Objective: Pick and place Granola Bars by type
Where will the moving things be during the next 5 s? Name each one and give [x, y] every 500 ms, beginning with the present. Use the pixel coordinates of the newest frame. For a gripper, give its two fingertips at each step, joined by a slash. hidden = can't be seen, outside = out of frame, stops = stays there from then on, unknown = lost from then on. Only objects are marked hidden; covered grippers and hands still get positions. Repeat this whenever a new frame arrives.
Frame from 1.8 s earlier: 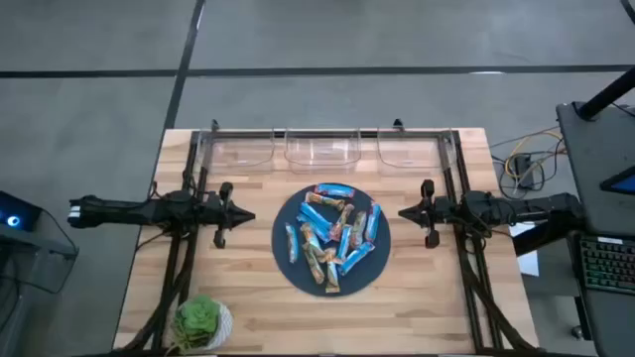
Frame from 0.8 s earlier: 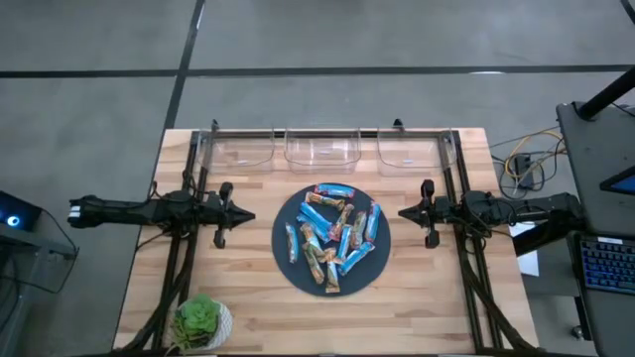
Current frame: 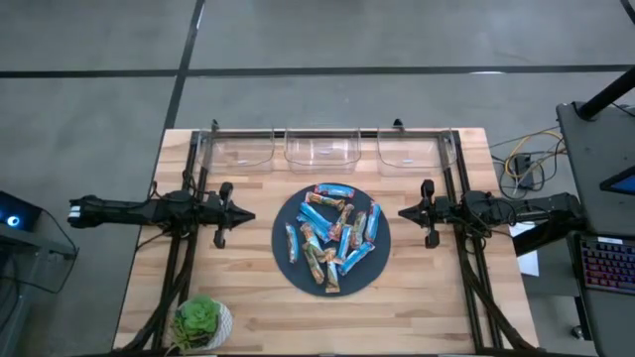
robot's left gripper: [257, 219]/[257, 219] [257, 219]/[257, 219] [257, 219]/[257, 219] [258, 219]/[258, 219] [252, 207]/[252, 207] [243, 199]/[243, 199] [226, 182]/[226, 182] [213, 167]/[213, 167] [217, 156]/[217, 156] [245, 162]/[245, 162] [261, 170]/[261, 170]
robot's right gripper: [398, 213]/[398, 213] [398, 213]/[398, 213] [398, 213]/[398, 213] [398, 213]/[398, 213] [403, 206]/[403, 206] [415, 186]/[415, 185] [436, 173]/[436, 173] [457, 153]/[457, 153] [442, 144]/[442, 144] [421, 149]/[421, 149] [404, 157]/[404, 157]

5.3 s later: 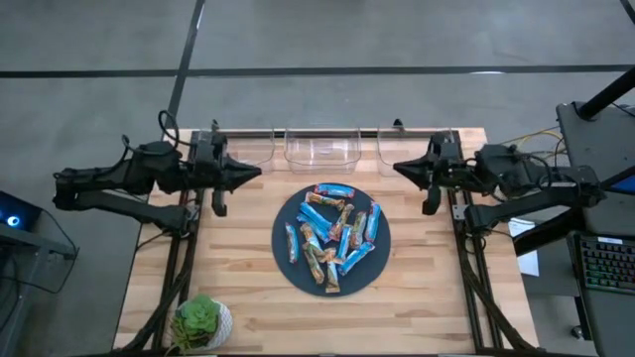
robot's right gripper: [392, 167]/[392, 167] [379, 179]/[379, 179] [378, 179]/[378, 179] [379, 181]/[379, 181] [376, 182]/[376, 182] [378, 175]/[378, 175] [379, 186]/[379, 186] [388, 193]/[388, 193] [385, 195]/[385, 195] [380, 201]/[380, 200] [381, 200]/[381, 200]

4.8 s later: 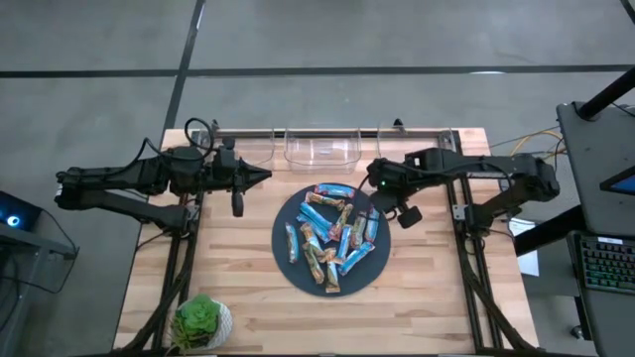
robot's right gripper: [380, 202]/[380, 202] [382, 202]/[382, 202] [383, 207]/[383, 207] [381, 210]/[377, 205] [382, 213]/[373, 205] [378, 215]/[369, 208] [378, 218]/[368, 211] [378, 219]/[369, 213] [378, 219]/[370, 215] stops

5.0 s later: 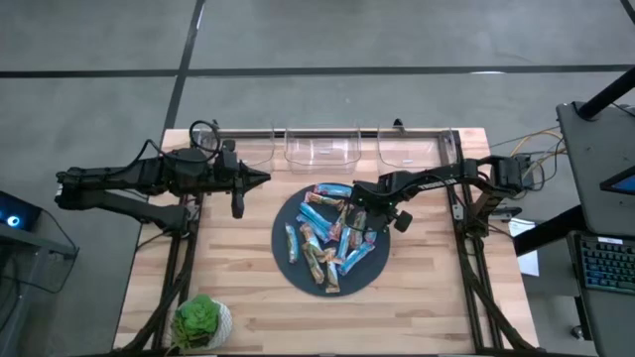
blue-wrapped granola bar: [373, 224] [372, 223] [364, 213] [341, 199] [327, 172] [313, 148] [299, 132] [284, 117] [270, 110] [264, 115] [263, 118]
robot's left gripper: [271, 176]/[271, 176] [271, 176]/[271, 176] [271, 176]/[271, 176] [267, 177]/[267, 177] [259, 176]/[259, 176] stops
robot's right gripper: [377, 219]/[374, 217] [375, 217]/[372, 216] [369, 211]/[367, 209] [347, 197]/[346, 194] [329, 178]/[329, 175] [316, 150]/[317, 147] [307, 125]/[308, 123] [290, 126]/[292, 124] [268, 118]/[270, 117] [264, 128]/[266, 127] [260, 125]/[262, 126]

